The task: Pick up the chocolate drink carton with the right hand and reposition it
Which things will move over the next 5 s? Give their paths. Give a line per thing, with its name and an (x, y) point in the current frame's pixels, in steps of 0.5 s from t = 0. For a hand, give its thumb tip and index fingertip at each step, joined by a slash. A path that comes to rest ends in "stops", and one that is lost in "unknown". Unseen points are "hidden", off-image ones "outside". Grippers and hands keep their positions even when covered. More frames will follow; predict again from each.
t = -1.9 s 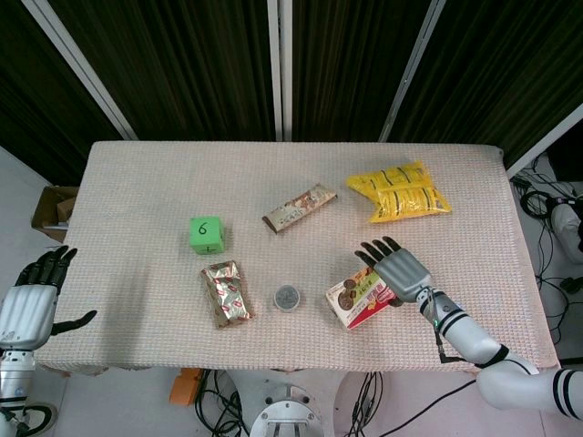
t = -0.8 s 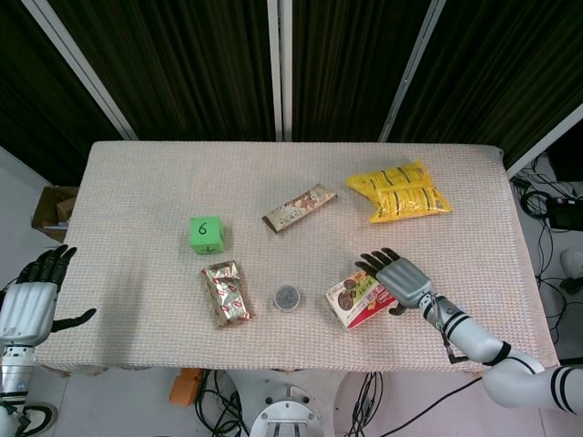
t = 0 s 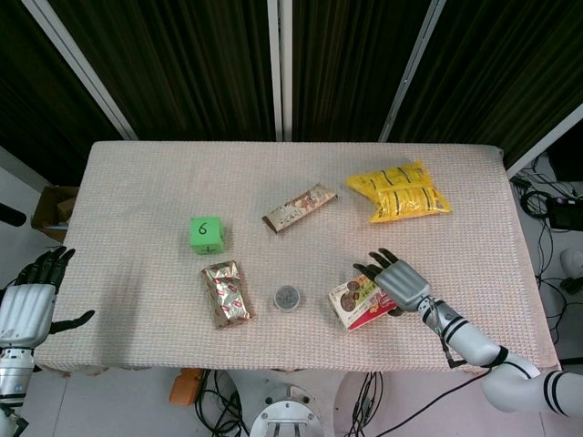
red and white chocolate carton: (365, 299) (383, 282) (418, 254) (447, 235) (444, 244) (440, 251) (434, 257) stops
left robot hand: (94, 311)/(75, 249) (97, 311)/(77, 249) (102, 313)/(85, 251) (102, 314)/(84, 252) (99, 315)/(81, 253) (97, 315)/(78, 254) (95, 316)/(75, 254) (94, 316)/(75, 254) (98, 315)/(80, 253) (104, 314)/(88, 252) (109, 313)/(94, 251)
right robot hand: (388, 313)/(353, 265) (409, 297)/(373, 245) (439, 276)/(390, 227) (475, 245)/(419, 196) (469, 255)/(417, 206) (463, 263)/(412, 214) (457, 267)/(407, 221) (451, 272)/(401, 227) (442, 284)/(394, 233) (426, 297)/(407, 229) (481, 284)/(480, 208)

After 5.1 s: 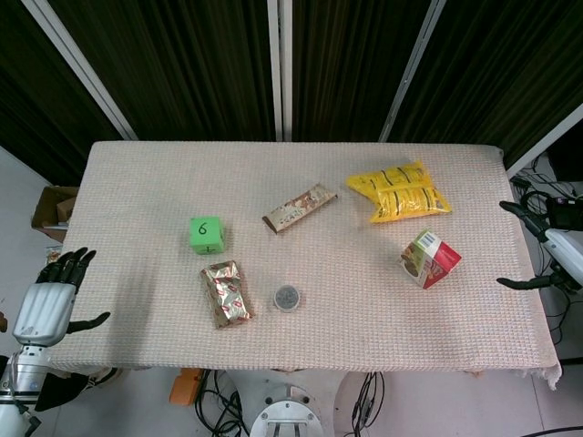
red and white chocolate carton: (431, 259) (431, 259) (431, 259) (430, 259) (423, 258) (422, 254) (432, 244) (437, 244) (422, 255) (399, 261) (396, 262)
left robot hand: (110, 313)/(96, 250) (114, 312)/(102, 249) (118, 310)/(107, 248) (120, 309)/(110, 247) (119, 309)/(107, 247) (116, 309)/(104, 246) (114, 309)/(100, 247) (111, 311)/(96, 248) (107, 312)/(92, 249) stops
right robot hand: (497, 280)/(500, 203) (480, 280)/(473, 213) (461, 276)/(446, 212) (445, 275)/(427, 214) (432, 278)/(412, 218) (429, 275)/(411, 213) (438, 268)/(409, 209) (433, 269)/(396, 221) (408, 280)/(377, 238) (391, 290)/(361, 244) (411, 294)/(385, 242)

